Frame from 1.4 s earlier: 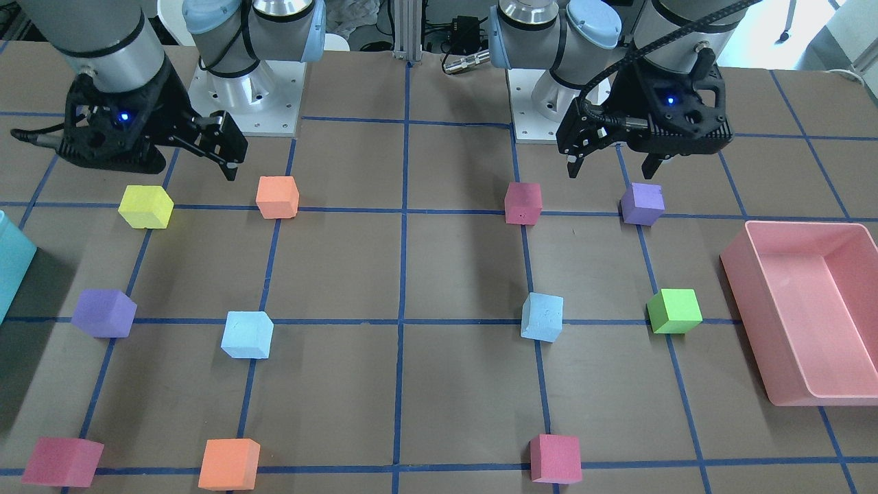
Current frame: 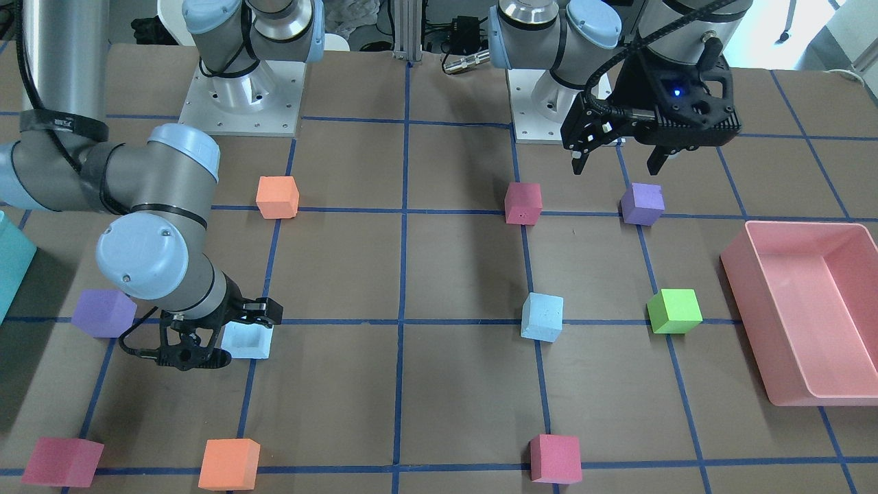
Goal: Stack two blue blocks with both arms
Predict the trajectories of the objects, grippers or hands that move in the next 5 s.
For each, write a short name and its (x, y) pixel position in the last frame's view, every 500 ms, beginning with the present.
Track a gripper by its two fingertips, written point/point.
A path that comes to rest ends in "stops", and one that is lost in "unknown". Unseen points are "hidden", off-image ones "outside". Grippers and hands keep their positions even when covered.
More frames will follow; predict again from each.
light blue block: (247, 335) (251, 333) (255, 332) (258, 331) hidden hidden hidden hidden (405, 270) stops
robot's right gripper: (269, 322)/(215, 319) (274, 330)/(222, 328) (265, 334)/(234, 333) (309, 308)/(277, 306) (393, 272)/(363, 268) (415, 265)/(386, 261) (414, 266)/(387, 263) (417, 269)/(390, 267) (423, 269)/(385, 267) (422, 269)/(374, 265) (363, 253)/(308, 249)

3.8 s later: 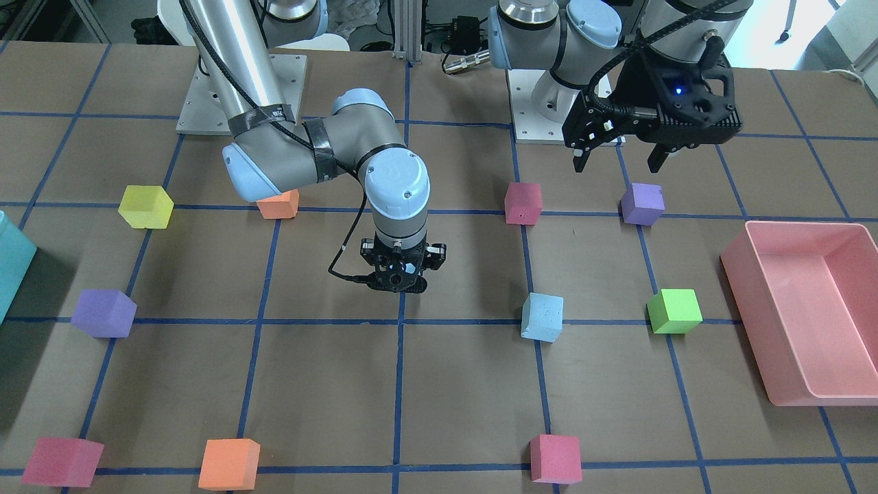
light blue block: (542, 317) (542, 317) (542, 317) (542, 317) (542, 317) (542, 317) (542, 317) (541, 317) (531, 314) (507, 304) (458, 279)
robot's left gripper: (647, 169)/(579, 168) (647, 169)/(579, 168) (647, 169)/(579, 168) (647, 169)/(580, 168) (634, 190)/(569, 190) (603, 263)/(546, 264) (583, 301)/(531, 295) (570, 311)/(522, 303) (557, 314)/(525, 309) (525, 296)/(497, 292) (452, 259)/(423, 256)
robot's right gripper: (419, 270)/(391, 267) (427, 269)/(380, 266) (401, 264)/(350, 259) (330, 235)/(272, 232) (273, 193)/(208, 191) (247, 179)/(179, 175) (237, 178)/(169, 173) stops

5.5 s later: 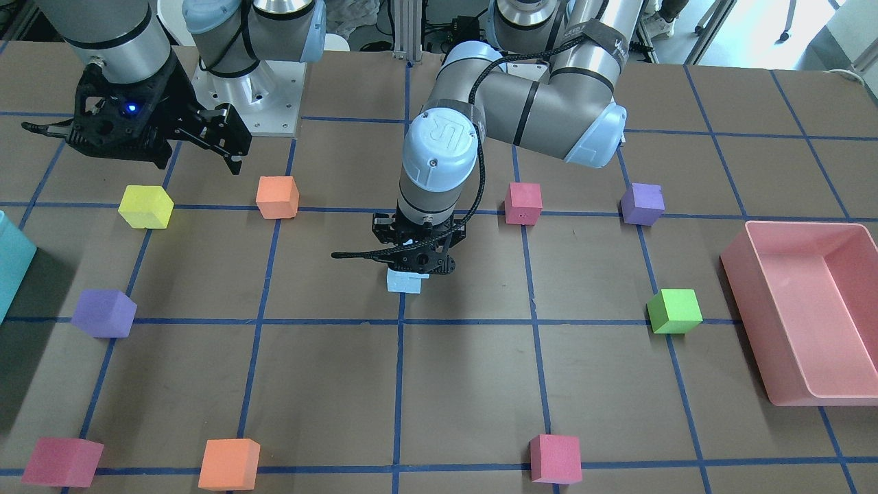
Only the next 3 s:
robot's left gripper: (428, 249)/(400, 246) (420, 250)/(395, 249) (427, 252)/(384, 249) (437, 241)/(384, 236) (495, 182)/(435, 180) (571, 160)/(507, 163) (583, 159)/(518, 161)
robot's right gripper: (236, 168)/(168, 163) (236, 176)/(167, 172) (227, 194)/(157, 188) (227, 180)/(157, 175) (227, 177)/(157, 172) (228, 164)/(157, 159) (228, 166)/(157, 161)

